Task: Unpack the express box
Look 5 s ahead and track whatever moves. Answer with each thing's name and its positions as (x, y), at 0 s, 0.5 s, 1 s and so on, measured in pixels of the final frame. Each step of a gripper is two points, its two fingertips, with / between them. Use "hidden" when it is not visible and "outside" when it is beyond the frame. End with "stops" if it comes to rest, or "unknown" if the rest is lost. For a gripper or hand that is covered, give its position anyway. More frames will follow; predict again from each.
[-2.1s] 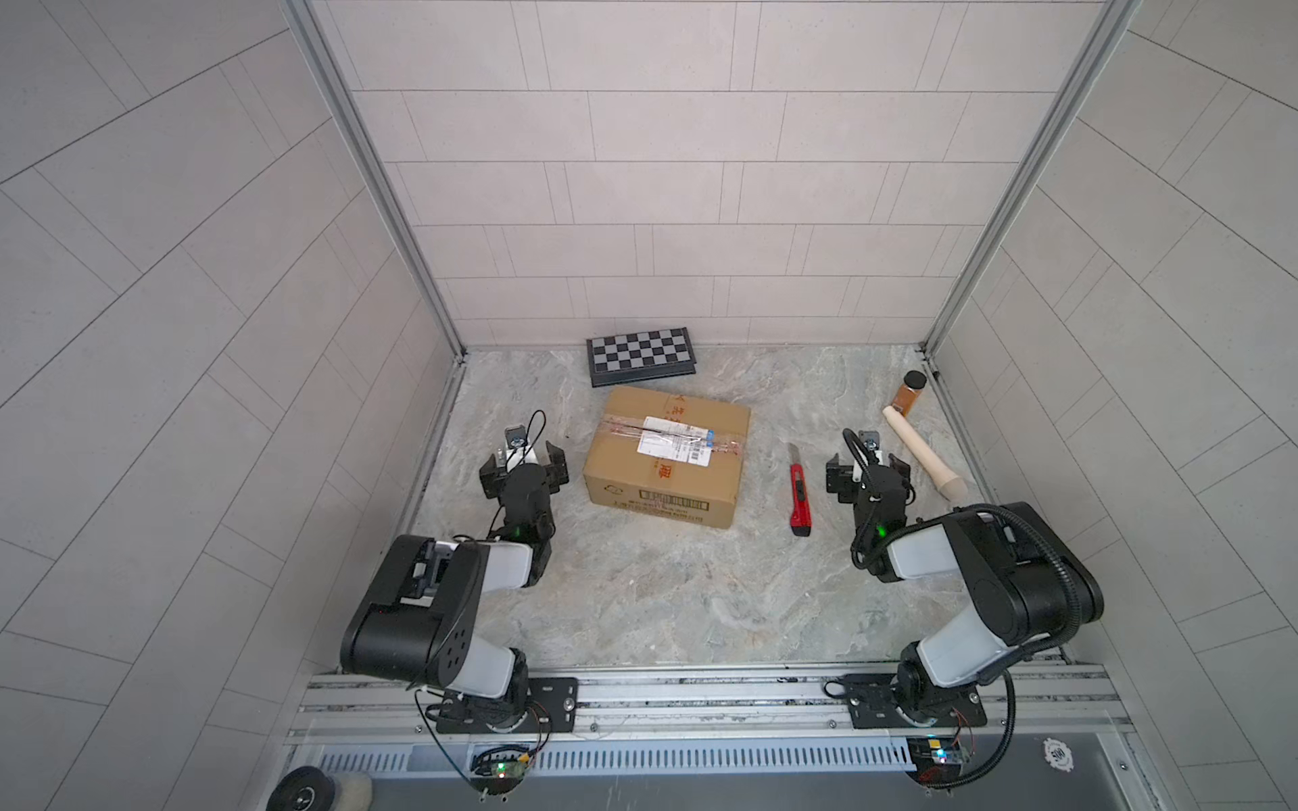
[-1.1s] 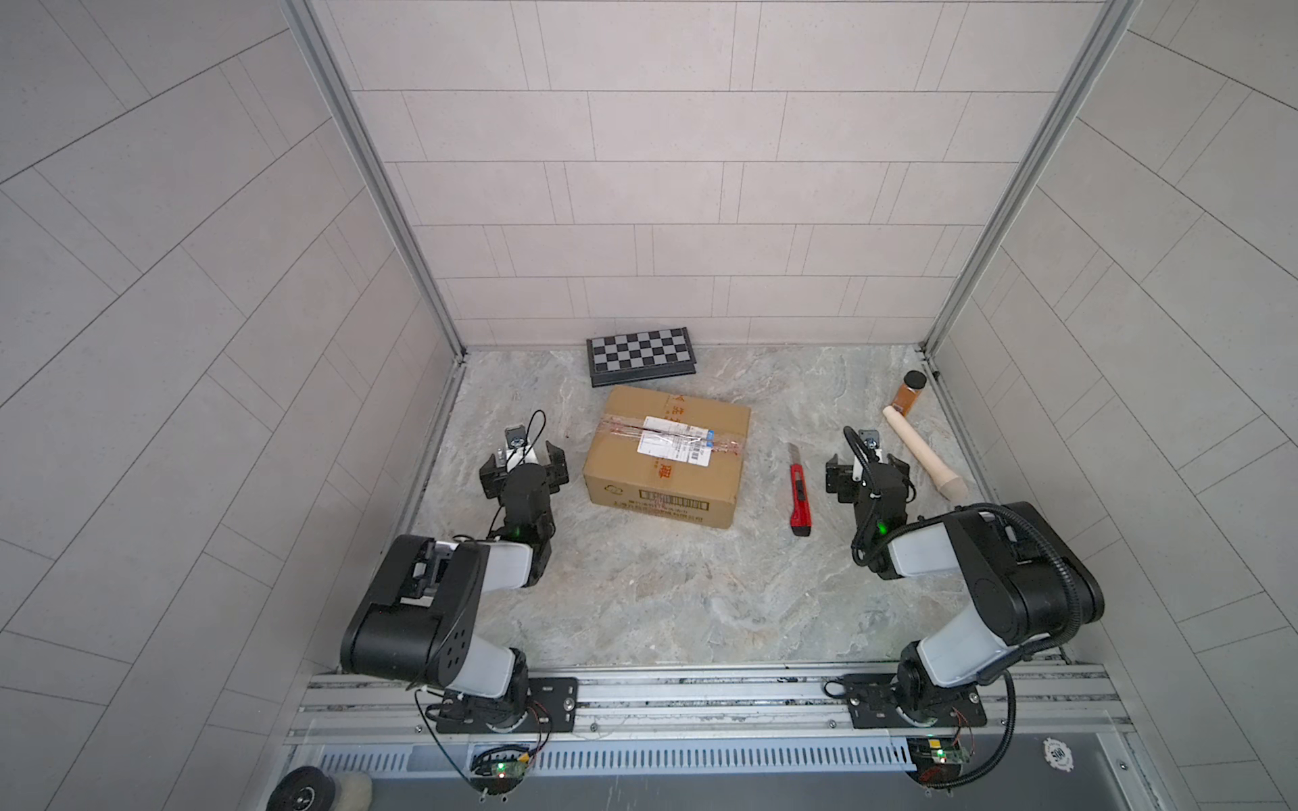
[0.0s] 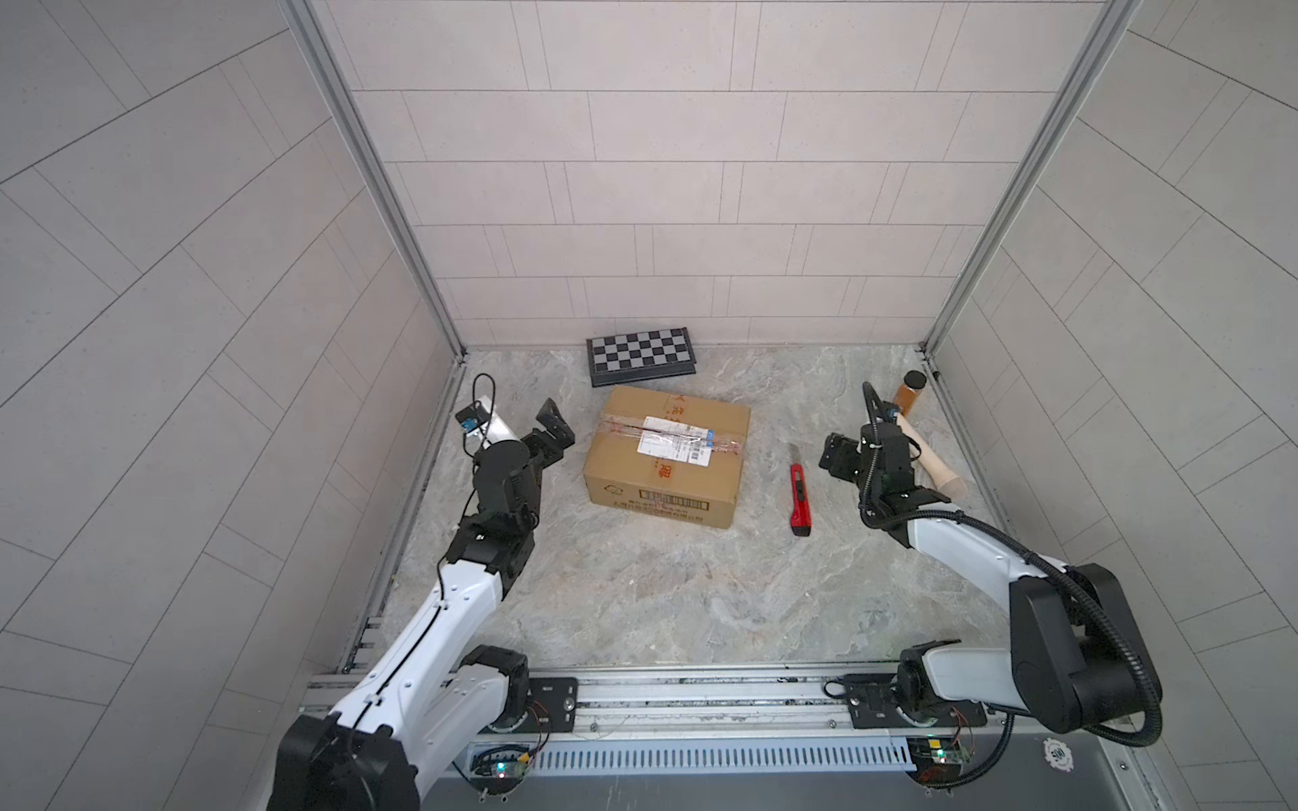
red utility knife: (799, 493) (799, 493) (799, 493) (797, 489) (809, 442) (760, 416) (730, 426) (722, 428) (723, 428) (716, 428) (685, 395)
left gripper: (550, 399)/(572, 436) (578, 414)/(592, 448) (572, 412)/(588, 446) (570, 416)/(586, 450) (590, 397)/(600, 432) (689, 399)/(679, 436) (728, 413)/(722, 446) (729, 411)/(724, 436) (722, 415)/(721, 427) (714, 410)/(714, 422) (671, 375)/(677, 385)
right gripper: (821, 462)/(840, 436) (793, 511)/(817, 489) (787, 507)/(811, 499) (787, 503)/(803, 499) (799, 476)/(815, 472) (756, 446)/(771, 442) (731, 454)/(743, 448) (724, 454)/(736, 448) (723, 457)/(733, 447) (720, 470)/(718, 442) (740, 420)/(767, 408)

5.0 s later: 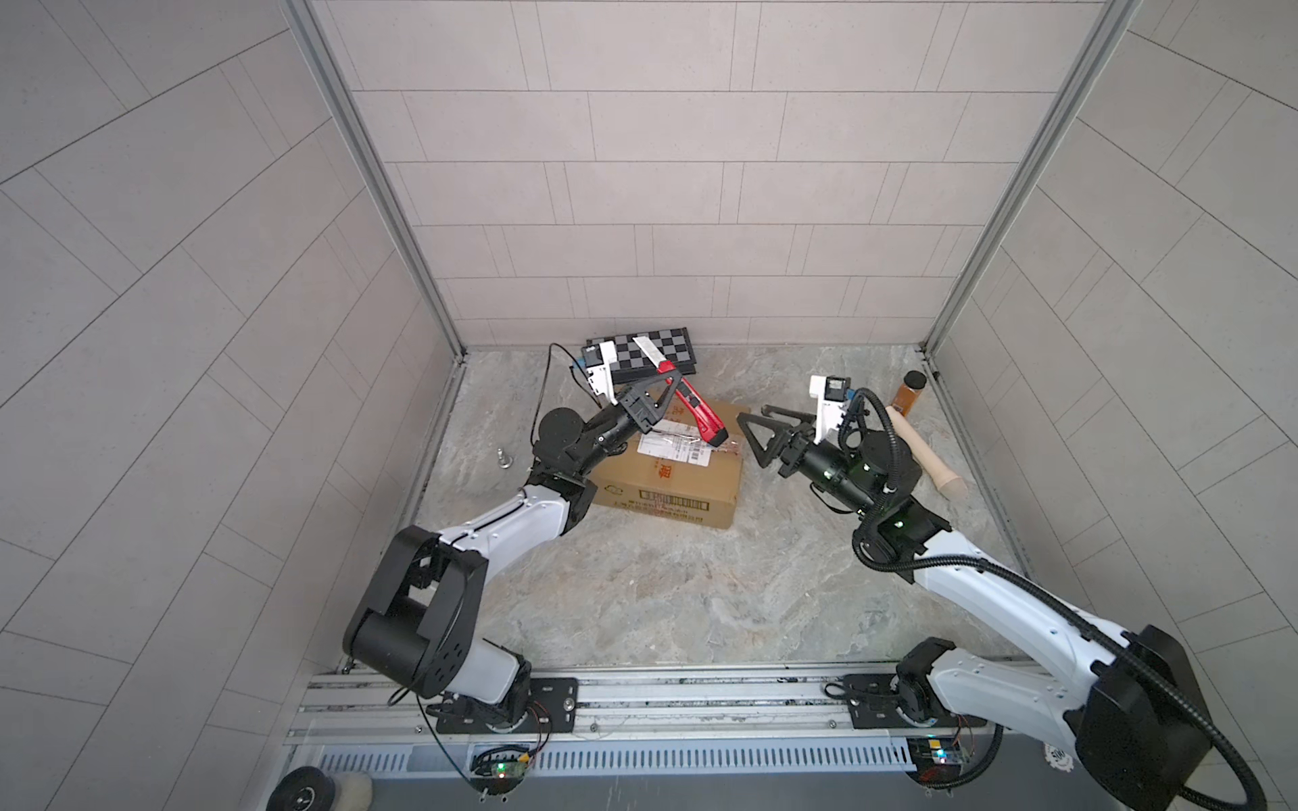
red utility knife: (685, 395) (688, 393) (684, 382) (685, 373) (688, 369) (688, 367) (690, 365) (714, 360) (750, 372) (756, 392) (758, 405)
left gripper: (671, 375)/(677, 385) (675, 369)/(681, 377) (672, 361)/(678, 369) (673, 354)/(679, 362) (675, 350)/(681, 358) (675, 348)/(681, 356) (677, 348)/(683, 356) (675, 356)/(679, 368) (642, 428)/(642, 454) (636, 472)/(634, 502) (632, 460)/(632, 487)
right gripper: (740, 420)/(767, 408) (720, 401)/(730, 389) (705, 405)/(715, 391) (698, 393)/(707, 382) (700, 387)/(708, 377) (702, 385)/(710, 375) (704, 384)/(712, 374) (725, 374)/(733, 366) (756, 382)/(764, 373) (755, 399)/(763, 388) (755, 411)/(763, 401)

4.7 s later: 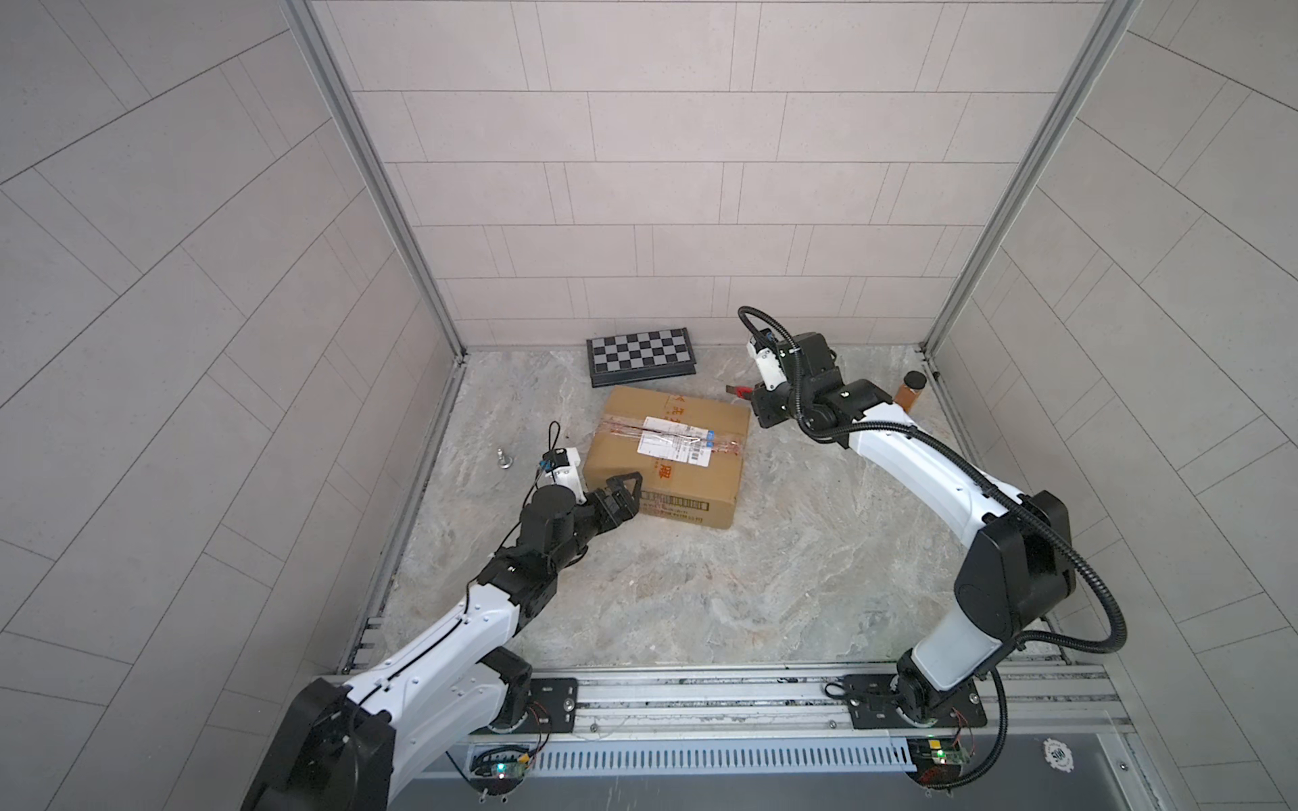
red utility knife: (756, 397) (759, 410) (775, 420) (726, 417) (686, 417) (679, 422) (679, 422) (676, 422) (675, 425) (683, 429) (686, 433)
left gripper: (639, 474)/(637, 503) (627, 450)/(629, 476) (631, 430)/(633, 454) (622, 423)/(628, 449) (615, 418)/(625, 444) (617, 420)/(627, 446) (617, 420)/(627, 446) (624, 416)/(635, 444) stops
right gripper: (752, 403)/(760, 393) (756, 416)/(765, 405) (773, 426)/(781, 416) (725, 425)/(733, 415) (686, 425)/(694, 415) (681, 432)/(689, 422) (681, 432)/(689, 422) (678, 433)/(687, 423) (677, 437)/(687, 427) (685, 442)/(695, 432) (688, 445)/(698, 435)

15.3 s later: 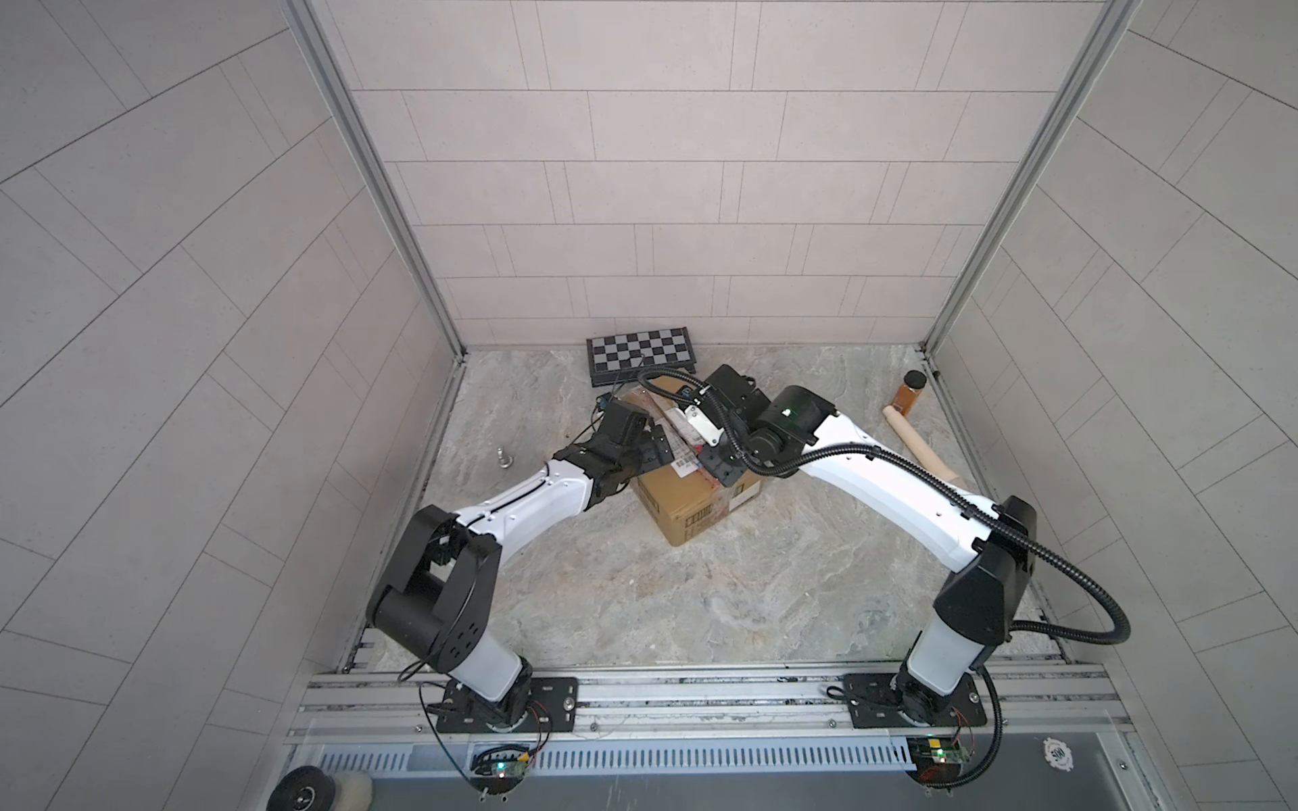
cardboard express box: (685, 454) (689, 452) (692, 452) (692, 452) (692, 452) (691, 453) (684, 458) (663, 469) stops
red utility knife: (700, 444) (706, 444) (701, 442) (697, 440) (698, 438) (699, 440) (697, 445) (694, 466) stops
left gripper: (665, 430)/(675, 460) (667, 426)/(677, 456) (667, 426)/(677, 456) (662, 427)/(672, 460) (665, 426)/(675, 456) (664, 426)/(675, 457) (656, 430)/(666, 463) (635, 432)/(643, 464) stops
right gripper: (702, 456)/(712, 446) (706, 456)/(718, 448) (701, 456)/(714, 448) (697, 454)/(709, 446) (698, 452)/(710, 444) (699, 454)/(712, 446) (697, 456)/(709, 448) (692, 471)/(702, 460) (684, 481)/(694, 471) stops

